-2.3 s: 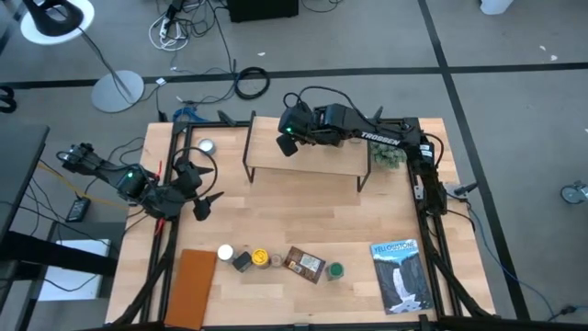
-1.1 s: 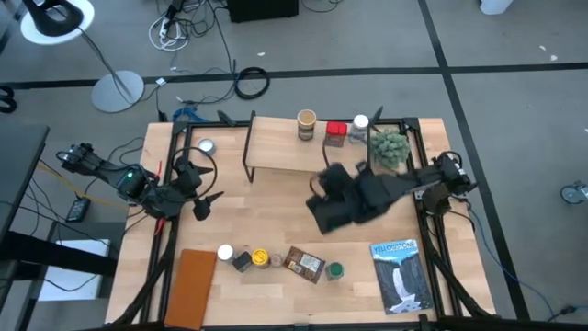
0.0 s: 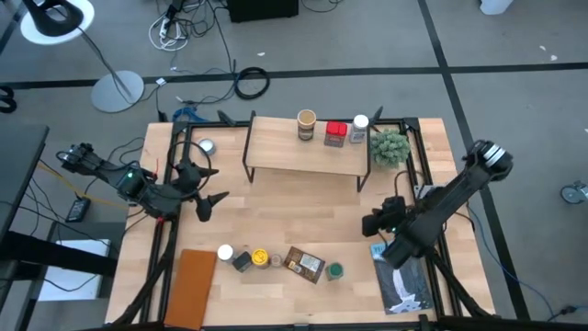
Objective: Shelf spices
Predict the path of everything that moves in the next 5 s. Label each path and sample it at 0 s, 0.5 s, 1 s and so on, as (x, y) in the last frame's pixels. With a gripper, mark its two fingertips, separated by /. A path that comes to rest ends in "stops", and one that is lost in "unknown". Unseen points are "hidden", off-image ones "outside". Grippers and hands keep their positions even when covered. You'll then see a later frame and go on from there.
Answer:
robot's left gripper: (219, 171)/(229, 192) (220, 172)/(230, 194) (220, 171)/(230, 192) (220, 170)/(230, 192) (220, 170)/(230, 192) (220, 170)/(230, 192) (220, 171)/(230, 192) (230, 179)/(239, 201) (238, 197)/(242, 220) (227, 203)/(233, 220) (219, 216)/(219, 217)
robot's right gripper: (374, 209)/(374, 209) (373, 203)/(373, 203) (365, 192)/(365, 192) (364, 184)/(364, 184) (364, 178)/(364, 178) (364, 173)/(364, 173) (360, 184)/(360, 184) (360, 196)/(360, 196) (360, 206)/(360, 206) (360, 210)/(360, 210) (358, 212)/(358, 212)

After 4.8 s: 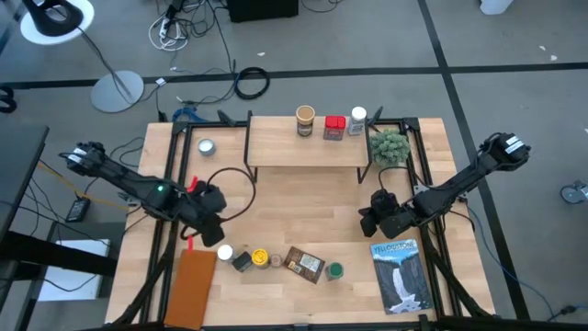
green-lidded spice jar: (334, 271) (334, 271) (334, 271) (334, 271) (334, 271) (334, 271) (334, 271) hidden (329, 254) stops
robot's left gripper: (223, 211)/(225, 219) (220, 213)/(220, 214) (223, 209)/(223, 210) (224, 208)/(224, 208) (227, 207)/(227, 208) (228, 208)/(228, 208) (228, 208)/(228, 208) (230, 209)/(230, 209) stops
robot's right gripper: (359, 211)/(359, 211) (358, 214)/(358, 214) (358, 219)/(358, 218) (357, 239)/(359, 233) (359, 250)/(359, 249) (355, 268)/(355, 268) (342, 283)/(342, 283) (342, 243)/(342, 243) (360, 259)/(360, 259) (351, 271)/(358, 263) (330, 276)/(343, 257)

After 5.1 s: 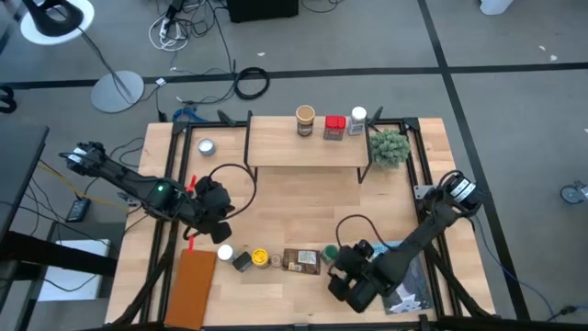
green-lidded spice jar: (329, 254) hidden hidden hidden hidden hidden (299, 140) (295, 143) (305, 141) stops
robot's right gripper: (328, 273)/(342, 255) (324, 262)/(338, 247) (323, 257)/(335, 246) (324, 252)/(332, 244) (309, 199)/(319, 192) (302, 138)/(313, 135) (293, 147)/(304, 145) (299, 146)/(310, 143) (303, 143)/(315, 140) (300, 140)/(314, 137) (297, 140)/(310, 136)

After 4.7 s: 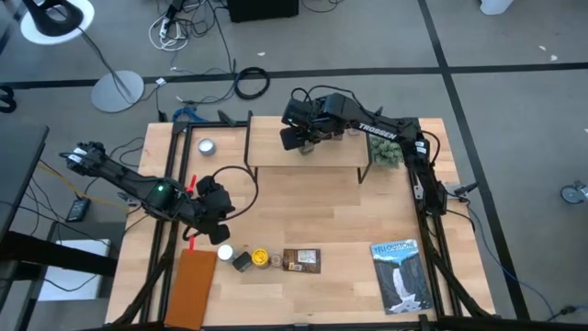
robot's right gripper: (300, 140)/(313, 136) (296, 140)/(309, 137) (296, 140)/(310, 137) (299, 139)/(312, 136) (299, 136)/(314, 133) (296, 137)/(316, 133) (300, 134)/(321, 128) (310, 146)/(331, 136) (306, 164)/(325, 155) (318, 169)/(338, 162) (325, 203)/(345, 195)

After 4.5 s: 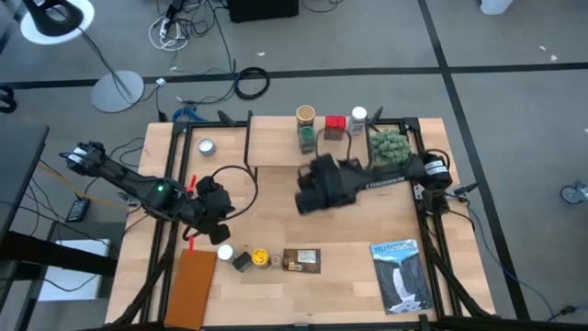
robot's right gripper: (318, 169)/(338, 162) (325, 203)/(345, 195) (321, 215)/(340, 208) (335, 187)/(336, 187) (322, 158)/(323, 158) (317, 144)/(317, 144) (316, 145)/(316, 145) (318, 149)/(318, 149) (315, 143)/(315, 143) (314, 146)/(314, 146) (320, 159)/(320, 159)

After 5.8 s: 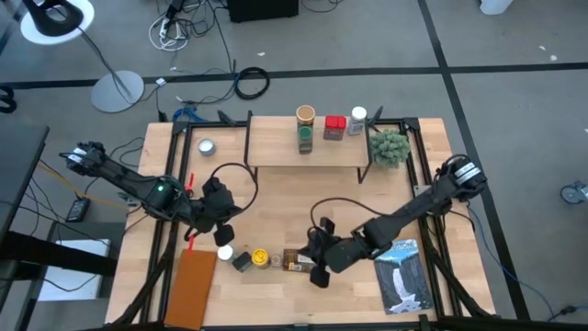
robot's left gripper: (243, 210)/(243, 210) (243, 210)/(243, 210) (247, 211)/(248, 214) (254, 217)/(256, 229) (258, 217)/(261, 233) (264, 217)/(267, 233) (266, 218)/(269, 233) (265, 214)/(269, 237) (264, 223)/(267, 244) (261, 231)/(264, 251) (264, 243)/(265, 266)
robot's right gripper: (299, 252)/(299, 252) (293, 249)/(294, 247) (296, 251)/(296, 249) (297, 255)/(298, 252) (297, 255)/(298, 253) (297, 257)/(298, 255) (297, 257)/(298, 255) (297, 257)/(298, 255) (298, 259)/(299, 257) (300, 267)/(300, 265) (300, 268)/(301, 265)

